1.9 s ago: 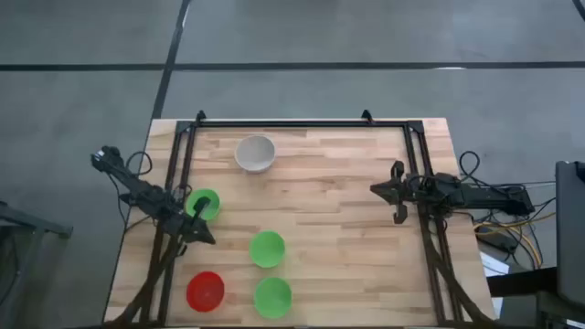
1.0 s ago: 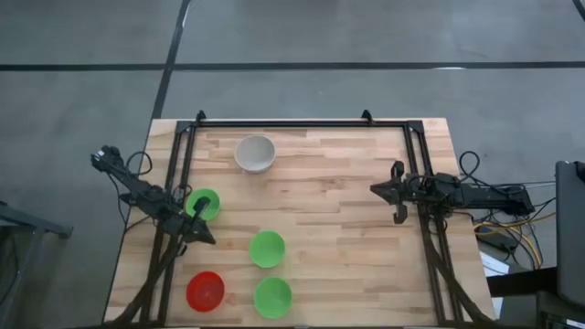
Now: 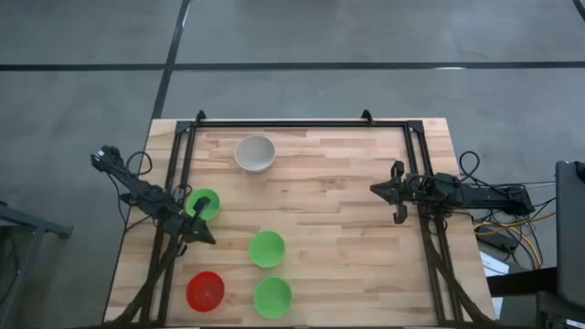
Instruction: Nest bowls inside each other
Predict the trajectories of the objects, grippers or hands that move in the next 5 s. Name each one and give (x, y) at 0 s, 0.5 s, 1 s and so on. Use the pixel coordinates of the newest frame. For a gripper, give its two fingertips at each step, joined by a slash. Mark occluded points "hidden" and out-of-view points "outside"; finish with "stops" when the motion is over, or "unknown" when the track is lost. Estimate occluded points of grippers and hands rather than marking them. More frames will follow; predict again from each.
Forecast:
left gripper: (215, 244)/(216, 242) (215, 244)/(216, 242) (215, 244)/(216, 242) (215, 244)/(216, 242) (219, 238)/(220, 236) (219, 233)/(220, 231) (218, 228)/(219, 227) (212, 221)/(213, 219) (204, 212)/(205, 211) (201, 209)/(202, 207) (198, 206)/(199, 204)

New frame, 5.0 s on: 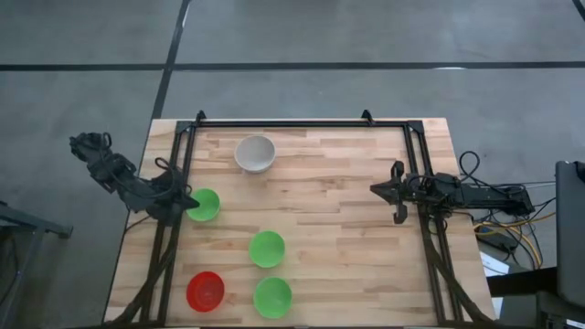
left gripper: (198, 206)/(199, 204) (199, 212)/(200, 210) (200, 208)/(201, 206) (201, 201)/(202, 199) (198, 201)/(200, 199) (197, 198)/(199, 196) (198, 197)/(201, 194) stops

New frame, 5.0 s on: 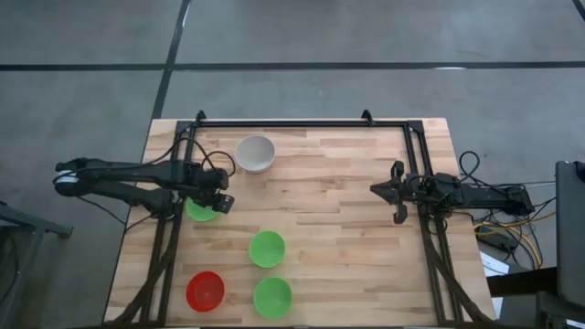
small green bowl: (203, 205) (202, 205) (203, 206) (204, 208) (206, 209) (217, 200) (224, 186) (228, 170) (234, 158) (238, 149) (244, 146)
left gripper: (195, 205)/(205, 192) (196, 207)/(205, 195) (198, 206)/(204, 198) (199, 205)/(204, 199) (201, 203)/(203, 201) (211, 194)/(213, 192) (218, 181)/(219, 179) (222, 166)/(223, 164) (228, 154)/(230, 152) (232, 146)/(234, 144) (238, 143)/(239, 142)

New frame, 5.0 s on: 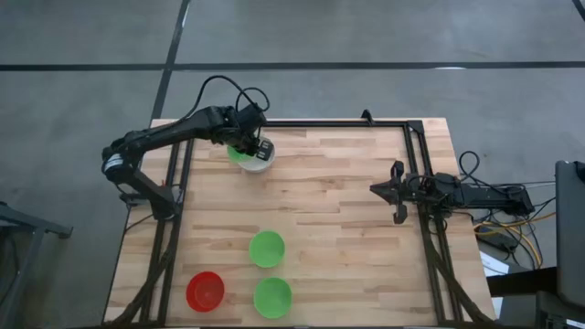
small green bowl: (244, 146) (249, 147) (252, 148) (251, 147) (251, 146) (253, 145) (253, 145) (252, 148) (252, 152) stops

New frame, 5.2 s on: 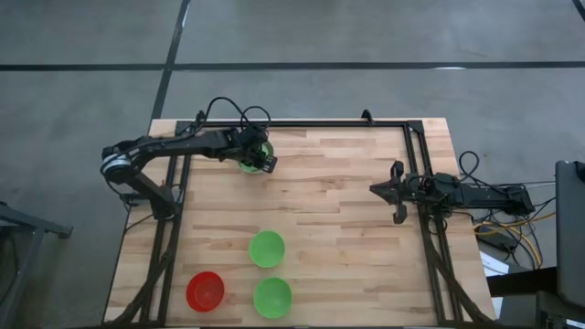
left gripper: (248, 151)/(250, 149) (246, 154)/(251, 145) (248, 151)/(254, 139) (249, 153)/(257, 141) (248, 176)/(259, 166) (247, 200)/(261, 192) (248, 219)/(261, 211) (249, 238)/(261, 230) (248, 240)/(261, 232) stops

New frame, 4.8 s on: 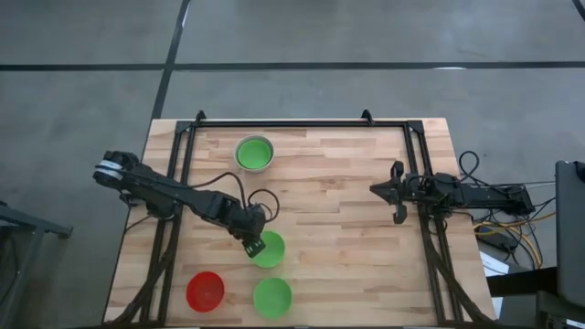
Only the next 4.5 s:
green bowl: (267, 249) (266, 249) (266, 249) (263, 251) (260, 254) (258, 256) (261, 254) (269, 247) (274, 241) (270, 233)
left gripper: (248, 244)/(261, 235) (247, 246)/(259, 236) (246, 247)/(258, 237) (247, 247)/(256, 239) (248, 245)/(253, 241) (250, 244)/(252, 242) (253, 241)/(254, 239) (259, 235)/(261, 233) (264, 230)/(266, 228) (260, 221)/(262, 219)

